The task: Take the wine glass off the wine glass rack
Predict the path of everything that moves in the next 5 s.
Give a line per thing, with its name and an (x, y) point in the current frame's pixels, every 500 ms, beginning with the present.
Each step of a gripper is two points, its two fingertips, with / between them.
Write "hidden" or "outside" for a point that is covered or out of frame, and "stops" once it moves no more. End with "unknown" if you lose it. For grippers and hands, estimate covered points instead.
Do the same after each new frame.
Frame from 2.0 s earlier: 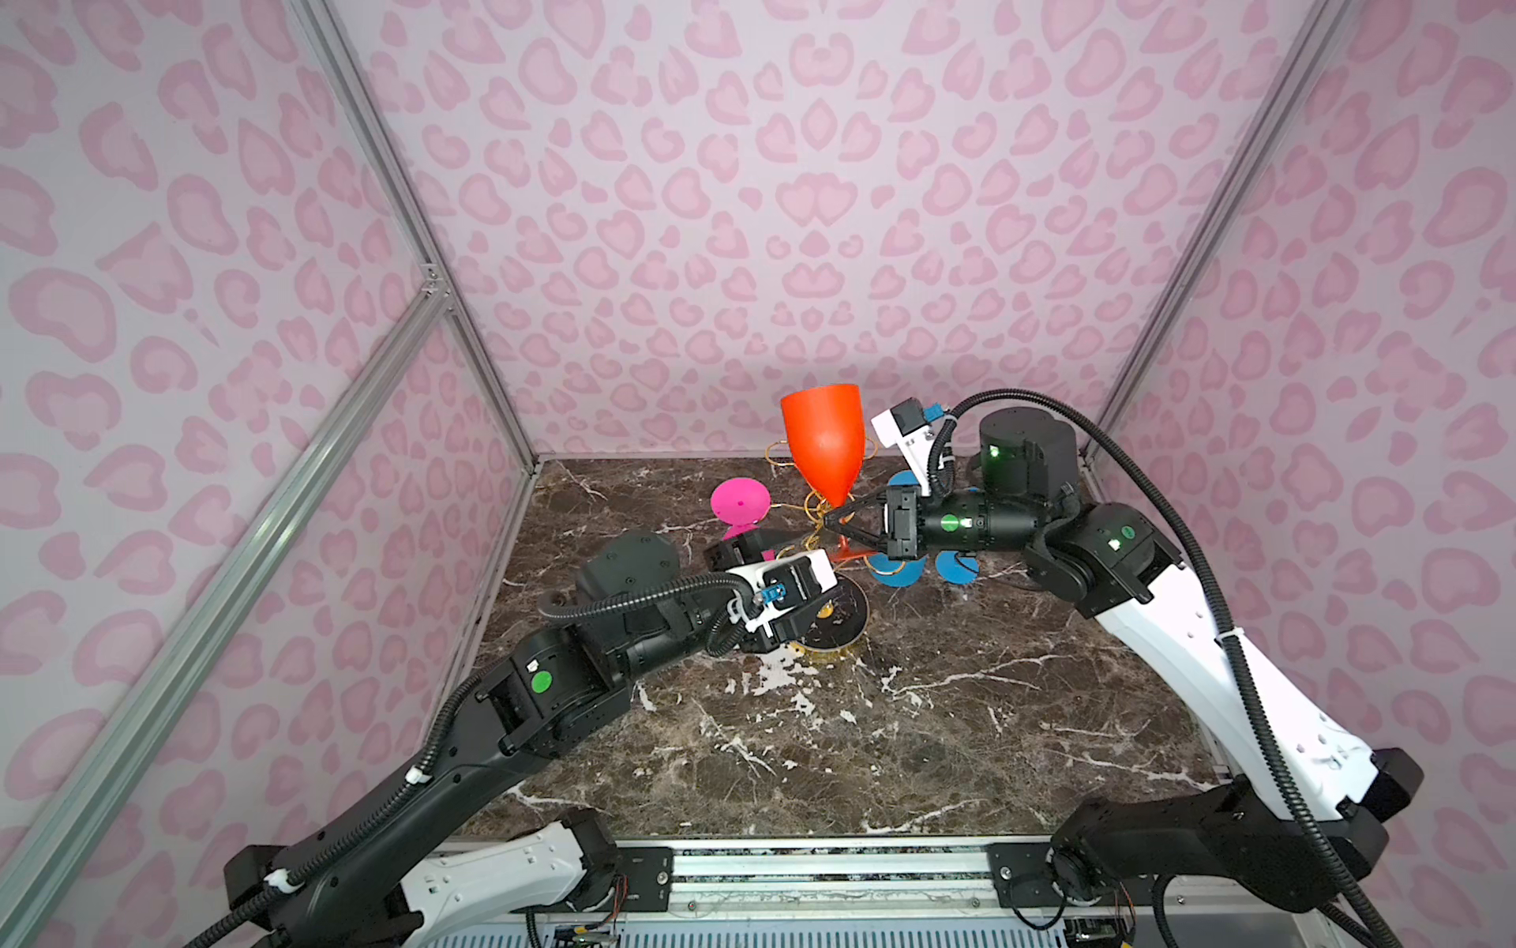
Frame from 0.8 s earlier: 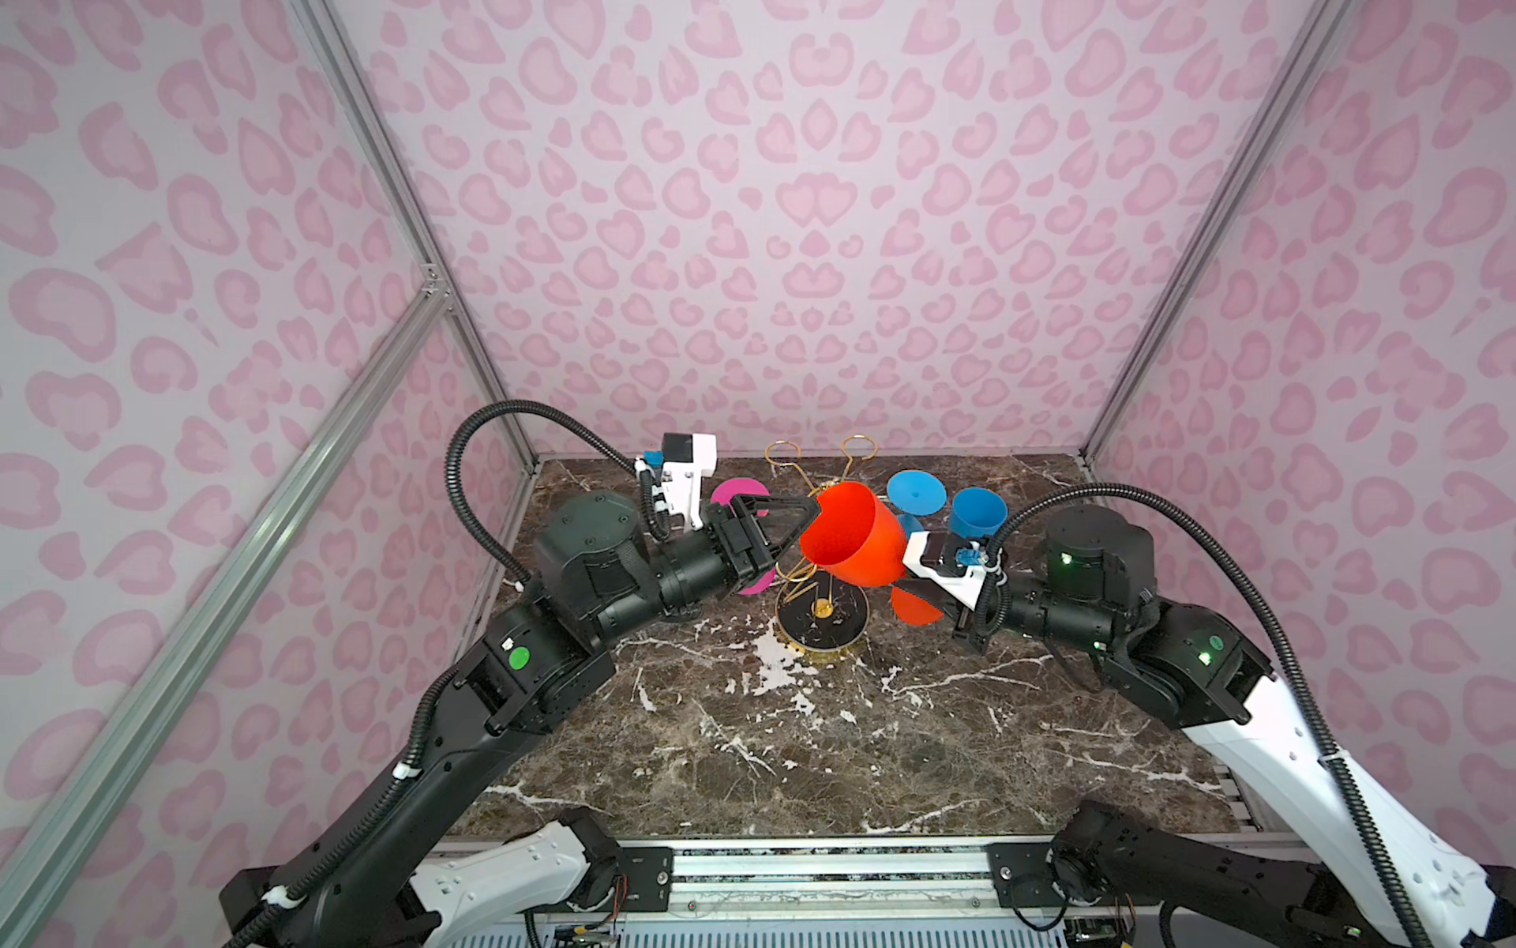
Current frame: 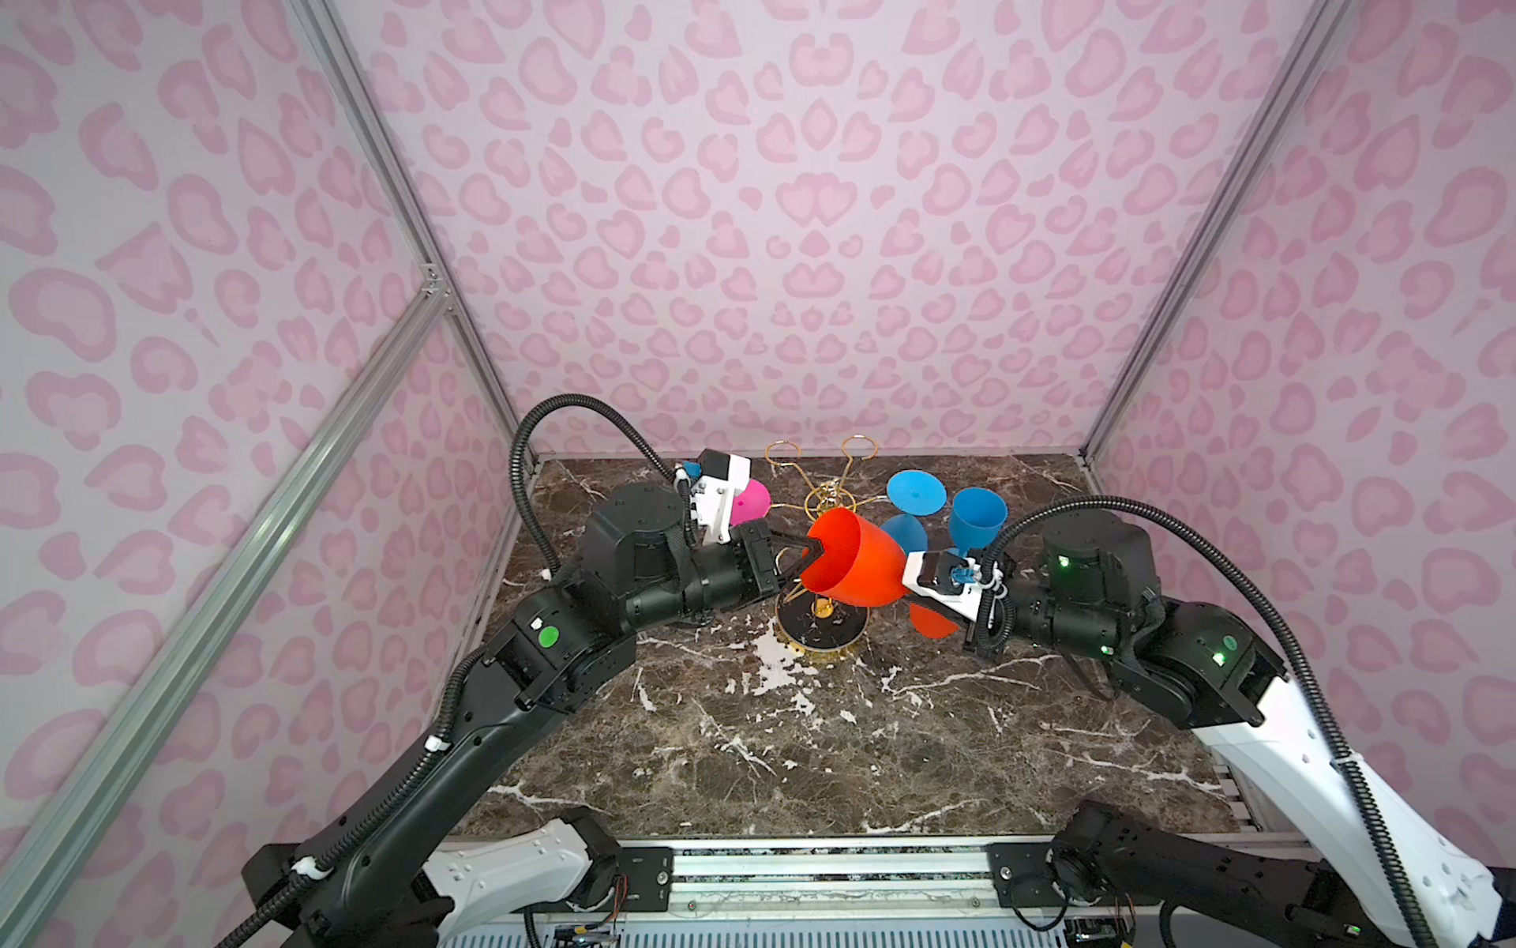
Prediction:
red wine glass: (872, 569) (833, 521) (687, 440) (642, 462) (686, 518) (707, 550) stops
robot's left gripper: (821, 547)/(821, 547) (796, 536)/(797, 535) (598, 443)/(599, 443) (593, 466)/(594, 466) (656, 511)/(657, 511) (685, 515)/(686, 515) (684, 523)/(685, 523) (682, 523)/(693, 522) (672, 509)/(697, 507) (659, 493)/(687, 489) (652, 515)/(675, 501)
robot's right gripper: (904, 593)/(905, 589) (940, 591)/(993, 510) (1012, 560)/(1089, 496) (976, 565)/(1043, 504) (980, 569)/(1048, 511) (992, 573)/(1063, 516) (999, 574)/(1071, 518) (995, 574)/(1066, 518) stops

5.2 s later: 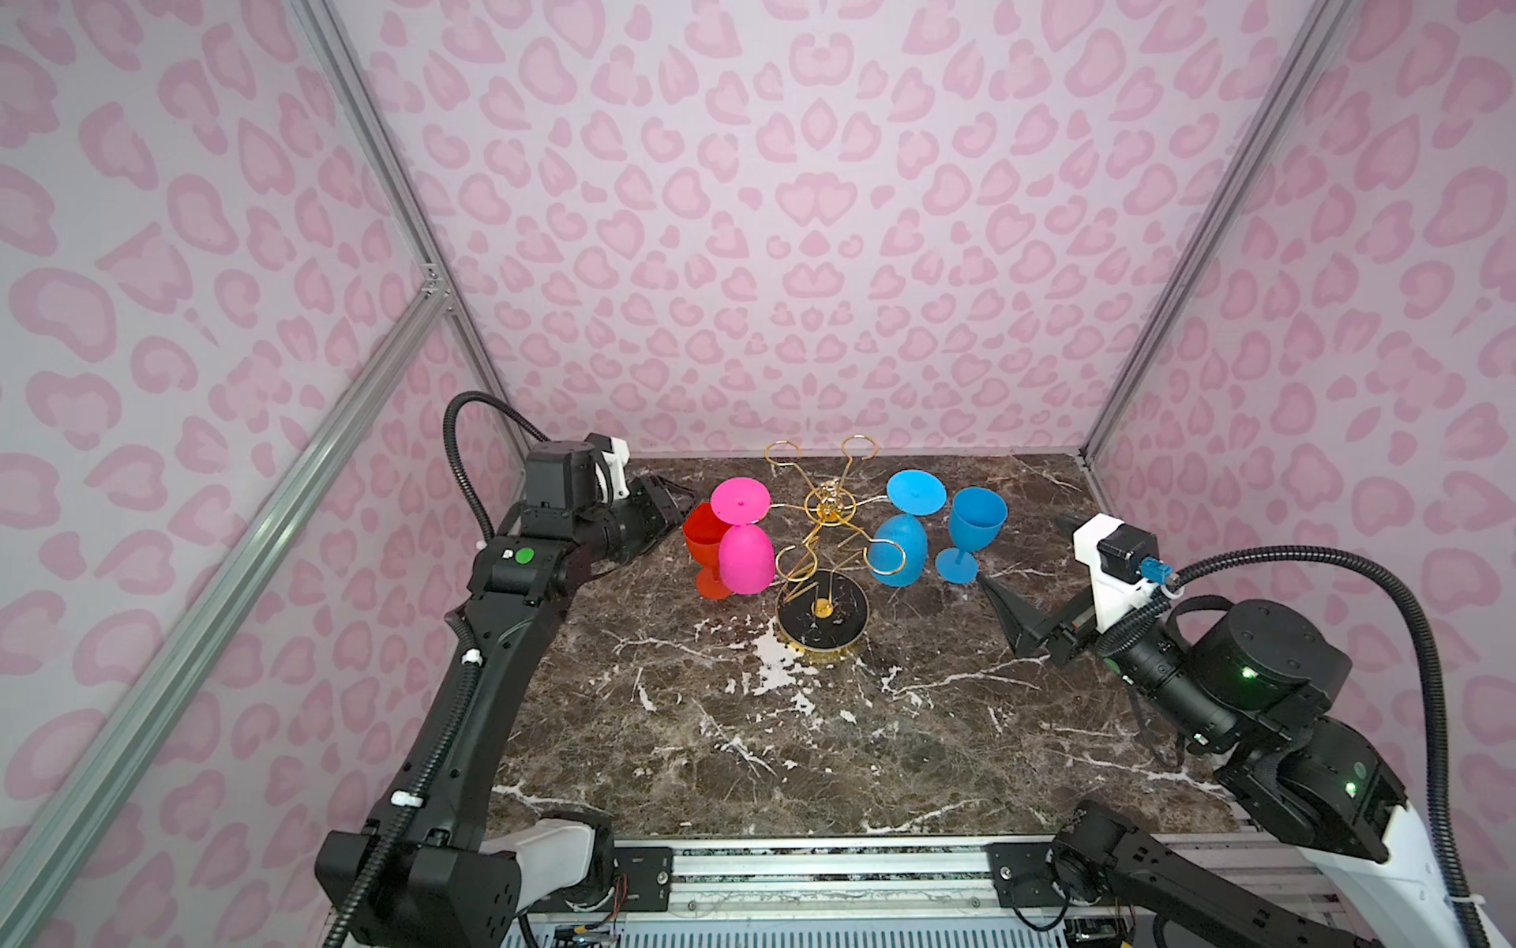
pink wine glass: (744, 536) (744, 536) (743, 536) (739, 535) (736, 535) (743, 537) (753, 531) (762, 524) (765, 519) (762, 507) (750, 492)
robot's left gripper: (681, 513)/(698, 497) (709, 513)/(719, 498) (722, 515)/(727, 507) (726, 508)/(727, 506) (734, 509)/(734, 508) (735, 508)/(735, 507) (744, 501)/(745, 499) (753, 496)/(753, 495) (758, 490)/(758, 488) (758, 480)/(758, 479) (743, 467)/(743, 465)

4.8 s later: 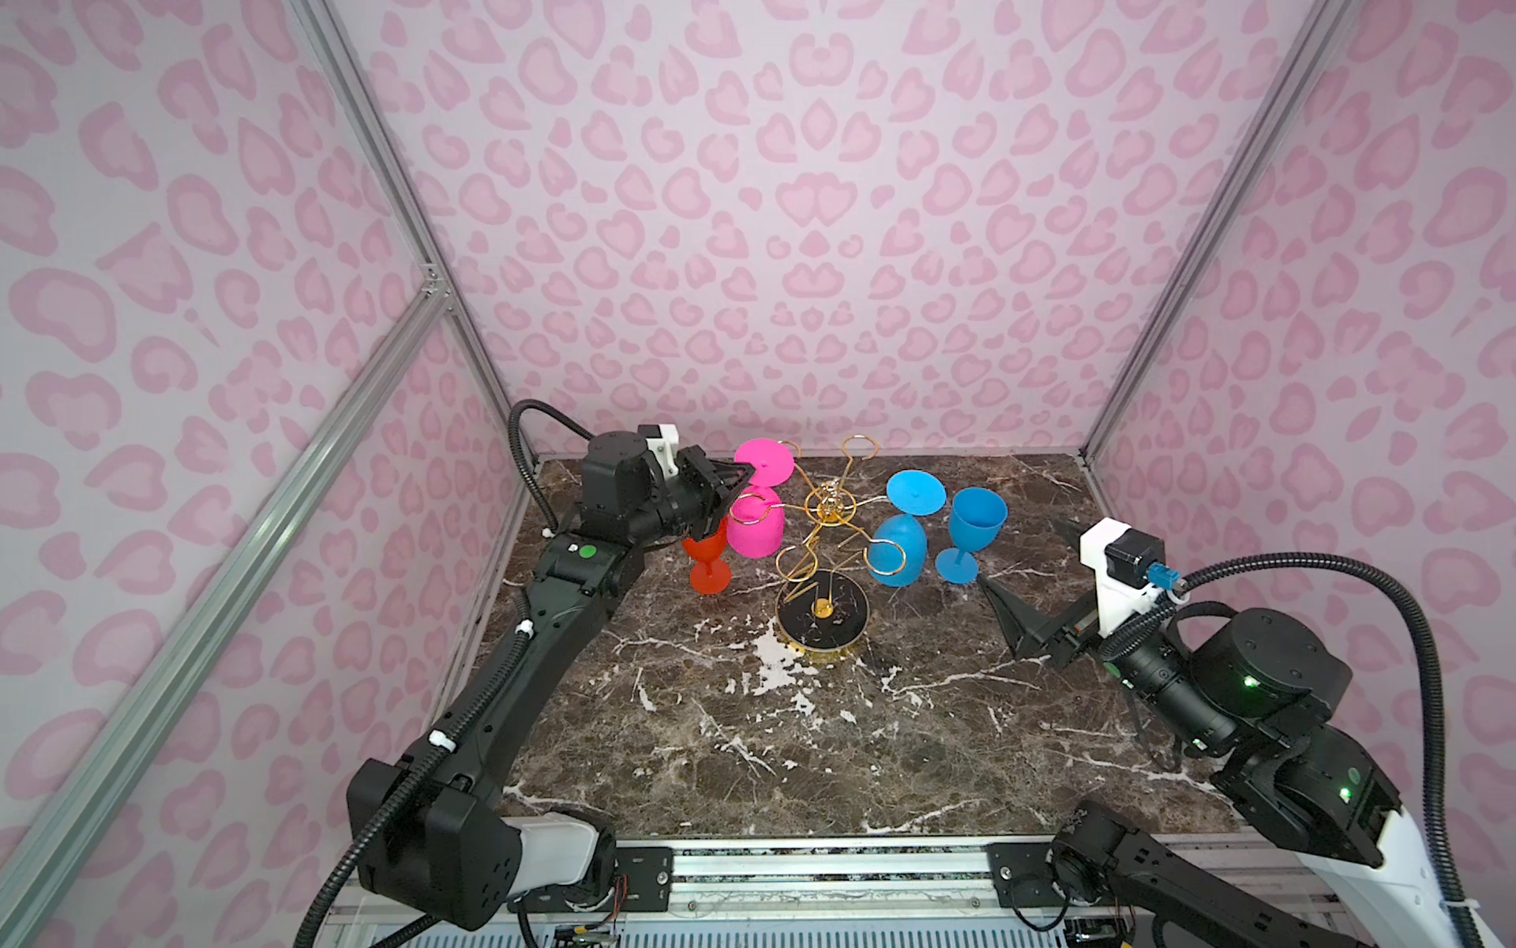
pink wine glass: (758, 500) (734, 476) (711, 447) (741, 448) (801, 467) (828, 473) (835, 473) (838, 479) (838, 478) (848, 482) (870, 510)
robot's left gripper: (751, 470)/(752, 468) (726, 452)/(726, 451) (710, 442)/(711, 441) (745, 478)/(746, 479) (809, 555)/(809, 557) (827, 554)/(828, 556) (838, 560)/(838, 562) (838, 561)/(838, 563) (838, 561)/(839, 563) (812, 533)/(833, 581) (711, 480)/(753, 483)
robot's right gripper: (980, 576)/(1049, 522) (982, 573)/(1051, 520) (971, 489)/(1038, 455) (902, 427)/(928, 425) (860, 467)/(874, 465) (853, 526)/(864, 520) (842, 529)/(847, 527) (840, 534)/(842, 533) (839, 533)/(840, 532) (856, 524)/(856, 523) (889, 546)/(889, 544)

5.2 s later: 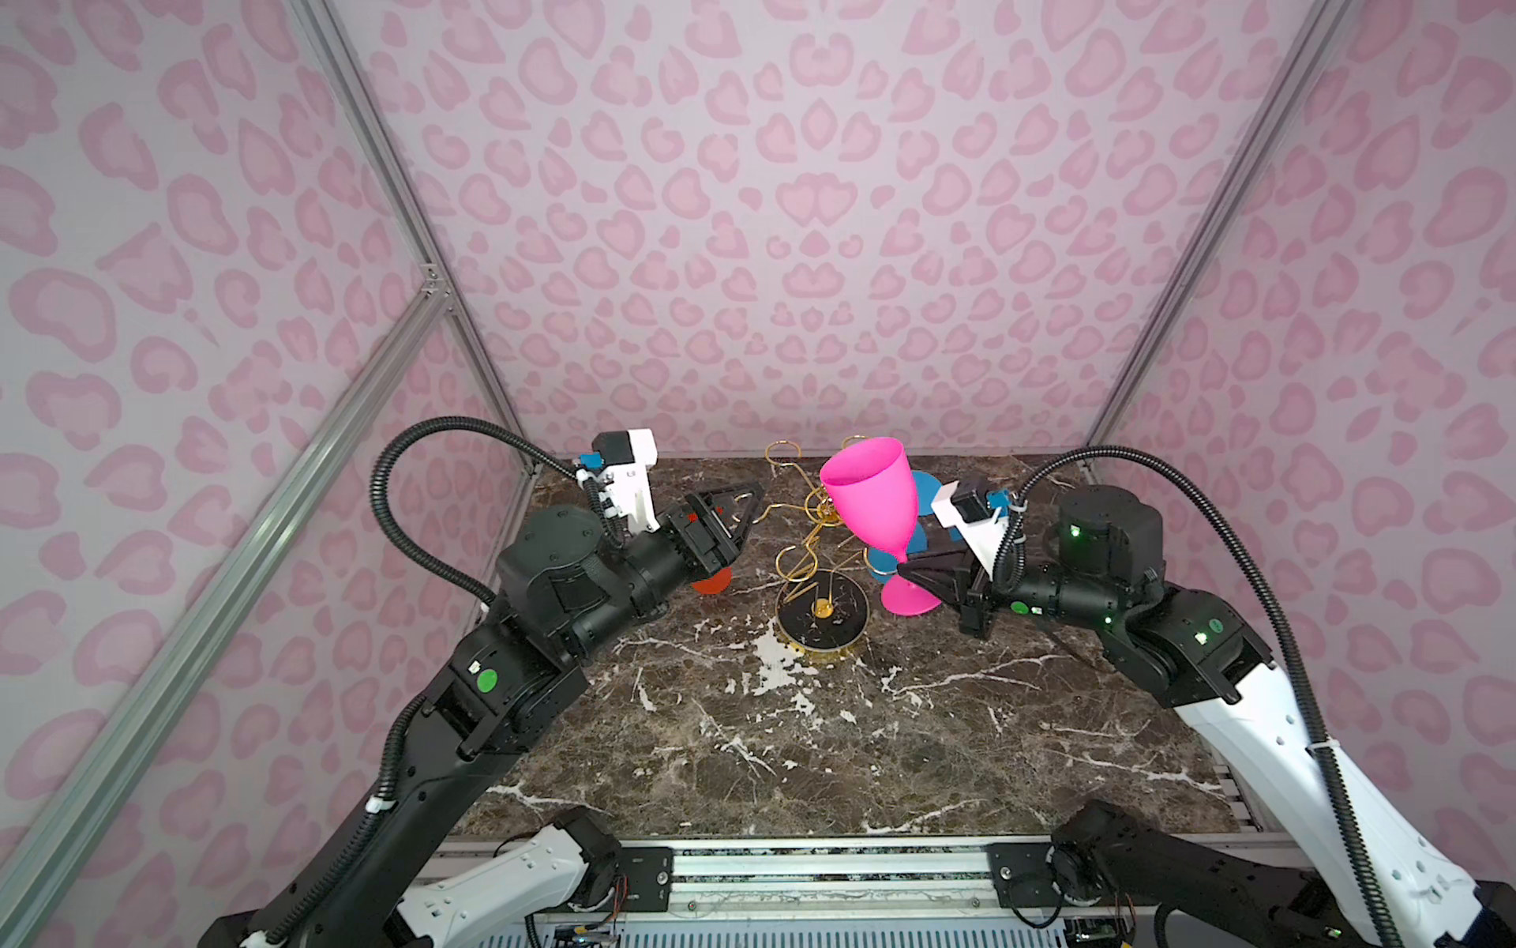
pink wine glass: (879, 521) (882, 554) (879, 575) (874, 585) (785, 554) (648, 567) (676, 620) (710, 611) stops
robot's left gripper: (733, 498)/(760, 486) (802, 524)/(817, 506) (814, 554)/(829, 542) (823, 560)/(823, 560) (754, 530)/(754, 529) (542, 581)/(543, 581) (642, 625)/(643, 625) (683, 587)/(684, 587) (681, 589)/(682, 589) (673, 590)/(690, 591) (662, 573)/(695, 573)
robot's right gripper: (900, 565)/(901, 564) (908, 601)/(909, 598) (915, 607)/(916, 605) (911, 616)/(912, 611) (978, 558)/(1047, 486) (1015, 523)/(1096, 468) (1003, 520)/(1080, 475) (1012, 527)/(1088, 485) stops

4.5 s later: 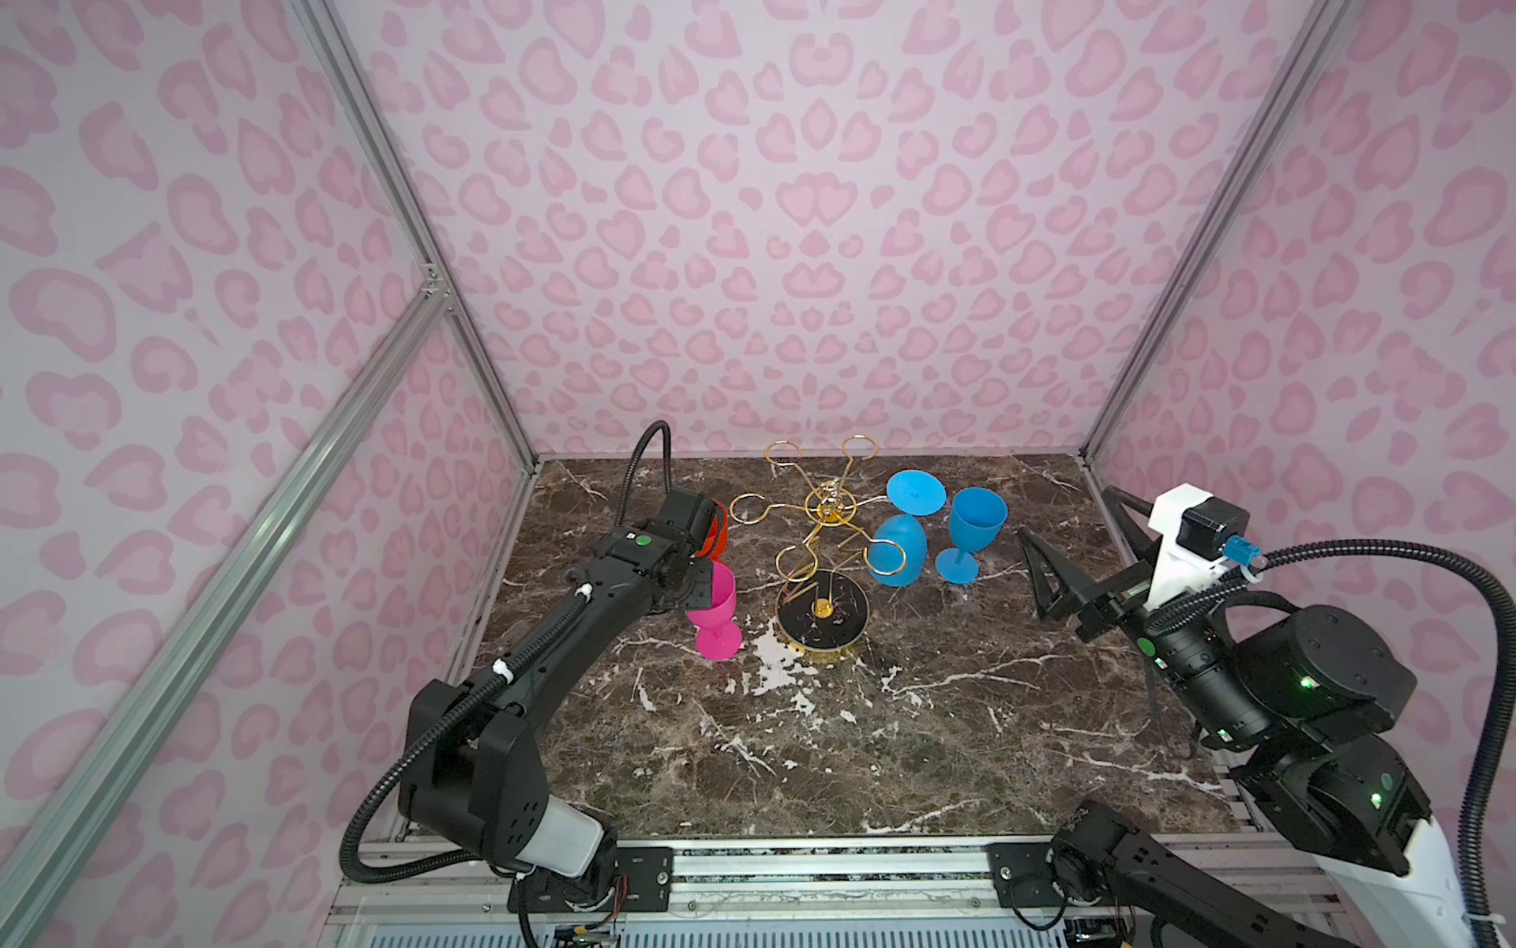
robot's left gripper: (673, 590)/(690, 591) (663, 573)/(695, 573) (648, 560)/(684, 557) (638, 568)/(674, 563) (644, 557)/(679, 551) (650, 560)/(684, 554) (647, 566)/(680, 558) stops
robot's right gripper: (1022, 530)/(1099, 491) (1019, 527)/(1097, 489) (1002, 513)/(1080, 485) (1015, 482)/(1067, 489) (989, 479)/(1014, 491) (960, 477)/(968, 485) (936, 476)/(940, 480) (934, 478)/(938, 482) stops

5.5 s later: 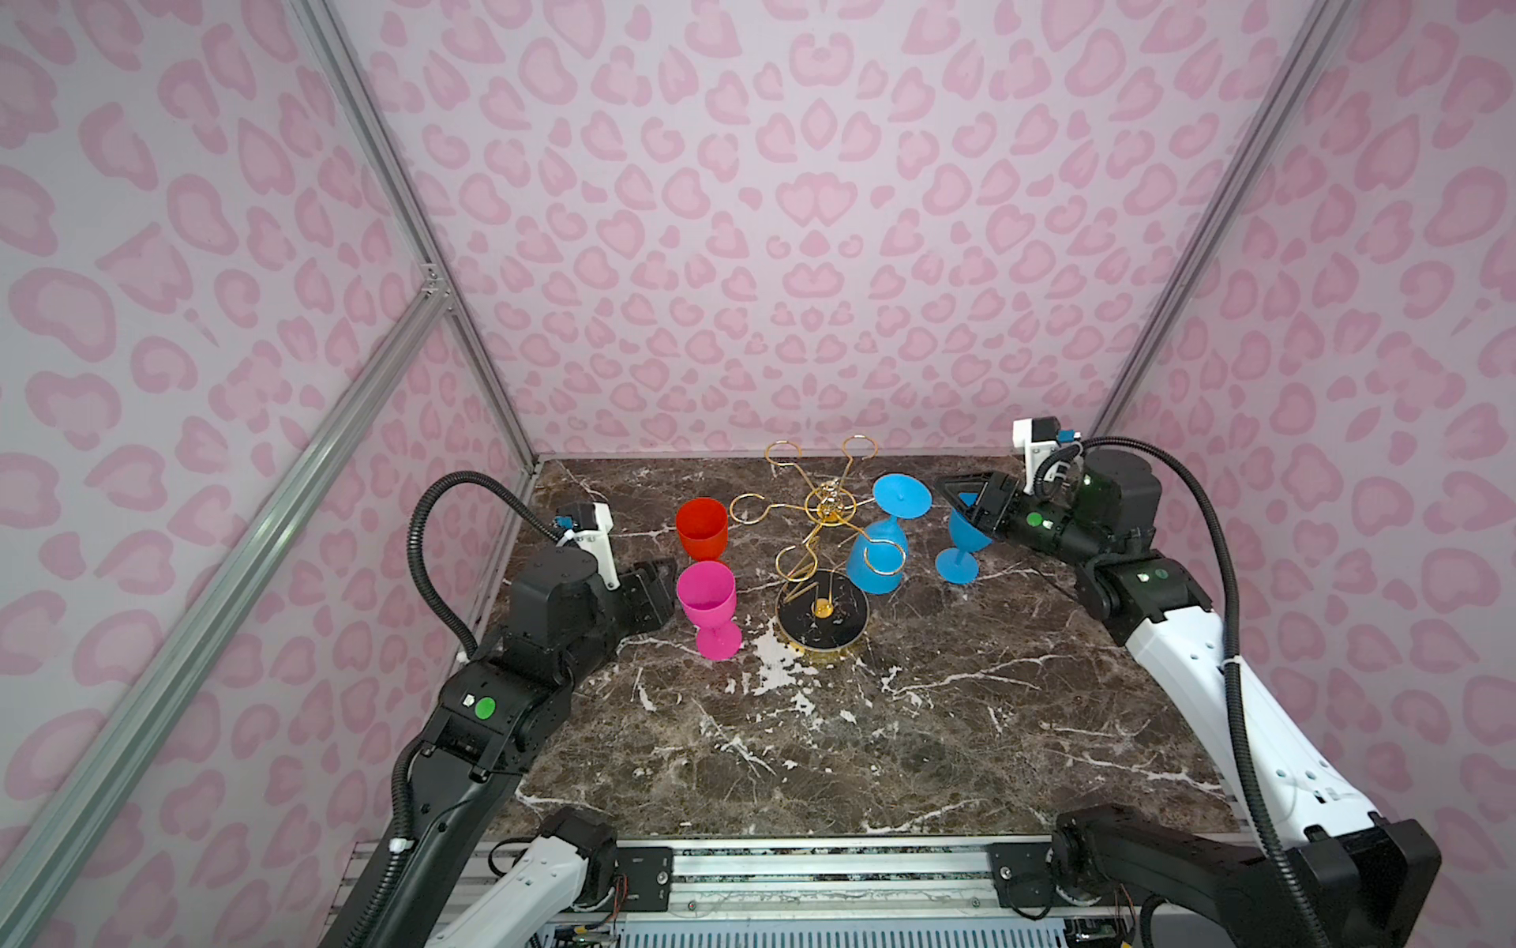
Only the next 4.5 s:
robot's right gripper: (936, 481)/(946, 488) (906, 505)/(912, 516) (895, 502)/(899, 513) (901, 498)/(905, 509) (914, 496)/(917, 505) (921, 492)/(924, 500) (934, 485)/(936, 493) (943, 476)/(948, 488) (923, 463)/(927, 471) (921, 467)/(923, 472)

